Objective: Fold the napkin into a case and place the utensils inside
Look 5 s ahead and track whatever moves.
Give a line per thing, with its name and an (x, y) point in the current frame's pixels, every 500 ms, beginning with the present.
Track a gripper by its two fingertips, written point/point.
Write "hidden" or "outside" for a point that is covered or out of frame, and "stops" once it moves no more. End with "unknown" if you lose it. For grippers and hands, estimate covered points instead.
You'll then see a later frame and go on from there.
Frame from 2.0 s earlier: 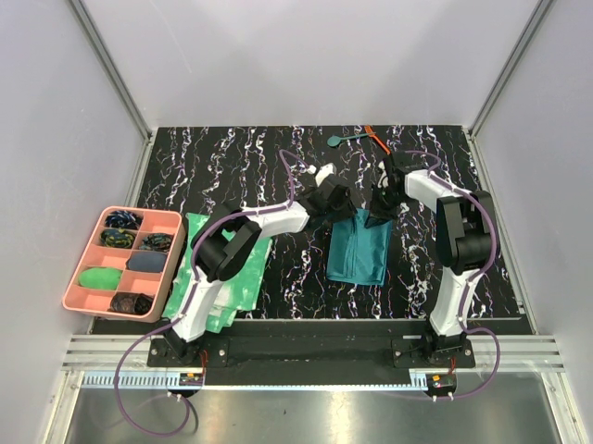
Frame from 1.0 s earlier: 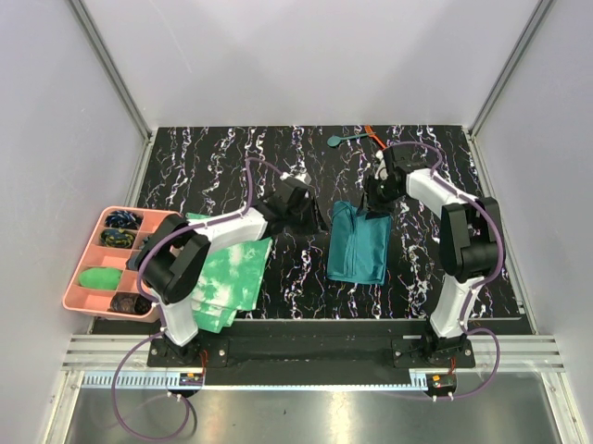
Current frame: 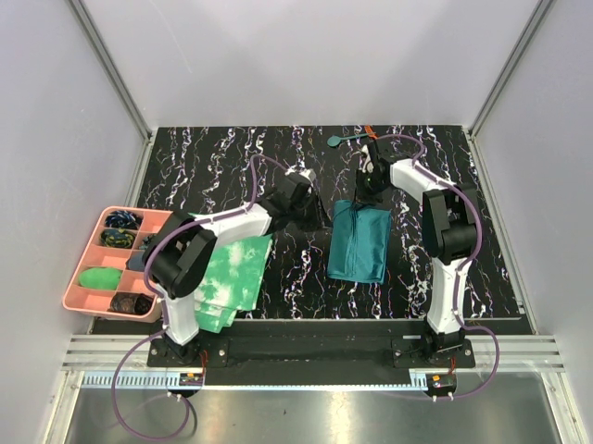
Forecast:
robot's left gripper: (327, 227)/(332, 226) (334, 212)/(338, 211) (340, 237)/(343, 237) (326, 246)/(332, 246) (325, 247)/(329, 247) (337, 242)/(344, 243) (337, 257)/(344, 261) (343, 266)/(348, 273) (343, 261)/(349, 269) (339, 260)/(344, 267) (342, 265)/(342, 265)
robot's right gripper: (353, 209)/(355, 210) (358, 208)/(361, 209) (358, 209)/(365, 211) (349, 250)/(357, 254) (341, 257)/(346, 262) (347, 260)/(351, 263) stops

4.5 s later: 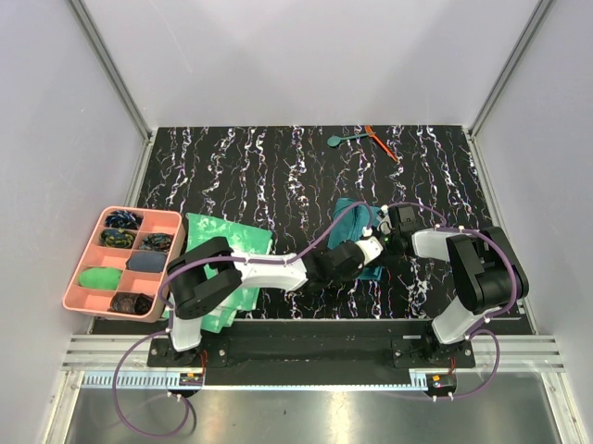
robot's left gripper: (339, 260)/(345, 268) (342, 264)/(342, 264) (351, 268)/(351, 268) (343, 262)/(343, 262) (345, 263)/(345, 263) (340, 260)/(348, 266) (336, 226)/(337, 226) (332, 232)/(332, 232) stops
robot's right gripper: (350, 264)/(350, 264) (349, 264)/(349, 264) (349, 265)/(349, 265) (352, 261)/(352, 261) (348, 256)/(348, 256) (345, 258)/(345, 258) (345, 258)/(345, 258) (347, 258)/(347, 258) (330, 248)/(330, 248) (328, 271)/(328, 271) (332, 271)/(332, 271)

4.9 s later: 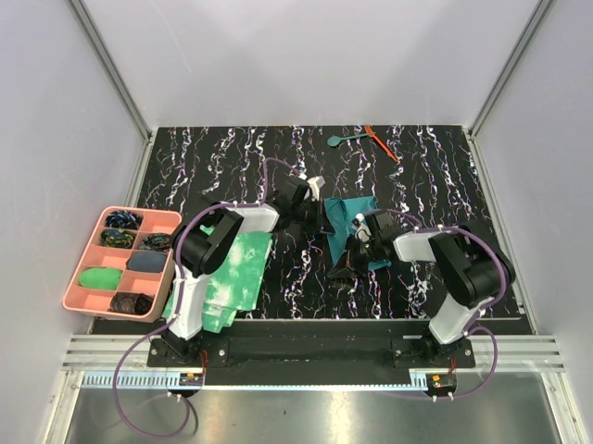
teal napkin: (357, 235) (356, 236) (354, 236) (344, 244) (342, 247) (345, 247) (347, 247) (350, 247) (348, 247) stops
robot's left gripper: (333, 231)/(334, 231) (331, 219)/(334, 219) (322, 208)/(325, 208) (321, 210)/(323, 210) (327, 253)/(327, 253) (331, 270)/(331, 270) (331, 276)/(331, 276) (328, 275)/(336, 277) (364, 273)/(378, 285) (360, 278)/(370, 288) (360, 280)/(360, 280)
robot's right gripper: (330, 275)/(330, 275) (353, 244)/(353, 244) (354, 252)/(355, 253) (334, 263)/(335, 264) (336, 216)/(336, 216) (336, 220)/(336, 220) (340, 218)/(340, 218) (344, 214)/(347, 216) (387, 209)/(410, 224) (395, 228)/(415, 246) (384, 225)/(401, 242)

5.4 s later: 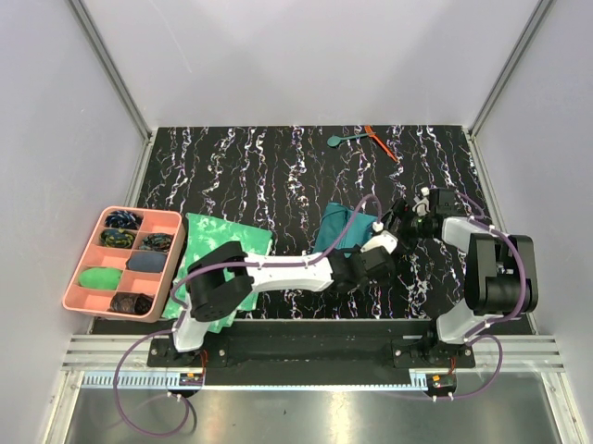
robot's left gripper: (358, 273)/(358, 273) (355, 272)/(355, 272) (356, 270)/(356, 270) (355, 271)/(356, 272) (350, 269)/(363, 280) (345, 270)/(360, 285) (350, 272)/(350, 273) (351, 269)/(351, 269) (349, 271)/(349, 271) (348, 275)/(348, 275) (355, 286)/(359, 289)
robot's right gripper: (370, 230)/(384, 245) (366, 235)/(377, 248) (357, 247)/(367, 262) (353, 260)/(358, 269) (355, 260)/(357, 264) (355, 263)/(356, 266) (355, 260)/(357, 267) (352, 250)/(360, 264) (366, 236)/(375, 250) (373, 232)/(378, 238) (377, 237)/(377, 237)

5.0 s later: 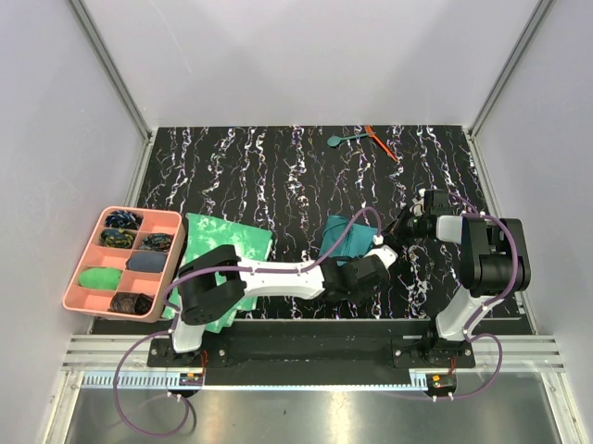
robot's left gripper: (355, 285)/(363, 293) (343, 233)/(343, 234) (345, 239)/(345, 239) (348, 238)/(348, 238) (347, 240)/(347, 240) (339, 239)/(339, 239) (331, 250)/(331, 250) (336, 251)/(336, 251) (327, 250)/(327, 250) (332, 253)/(332, 253) (335, 255)/(335, 255)
robot's right gripper: (377, 237)/(377, 237) (377, 236)/(377, 236) (377, 237)/(377, 237) (353, 229)/(353, 229) (351, 226)/(351, 226) (351, 224)/(351, 224) (346, 224)/(346, 224) (337, 227)/(337, 227) (337, 224)/(337, 224) (336, 224)/(336, 224) (331, 227)/(331, 227)

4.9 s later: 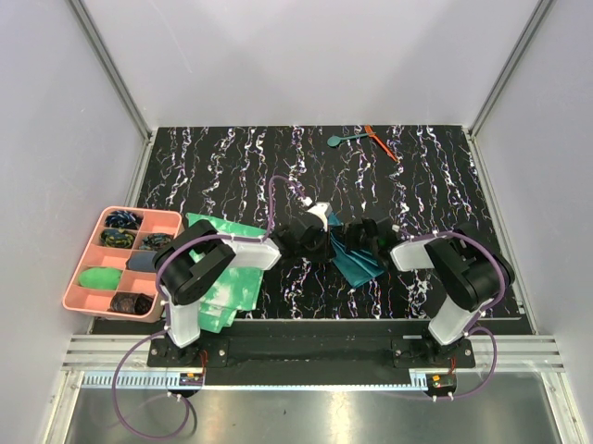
teal napkin: (352, 252) (341, 253) (341, 253) (340, 253) (338, 251) (335, 248) stops
robot's left gripper: (335, 255)/(335, 255) (318, 253)/(326, 254) (310, 241)/(330, 243) (310, 238)/(331, 238) (311, 234)/(330, 233) (315, 232)/(323, 231) (316, 229)/(321, 228) (317, 229)/(320, 229) (318, 229)/(320, 229) (306, 238)/(314, 237) (311, 266)/(313, 266)
robot's right gripper: (331, 227)/(331, 227) (329, 227)/(329, 227) (329, 226)/(329, 226) (329, 225)/(329, 225) (329, 224)/(329, 224) (327, 223)/(327, 228) (332, 203)/(341, 221) (342, 239)/(347, 242) (329, 263)/(332, 264) (329, 264)/(335, 266) (322, 260)/(333, 261)

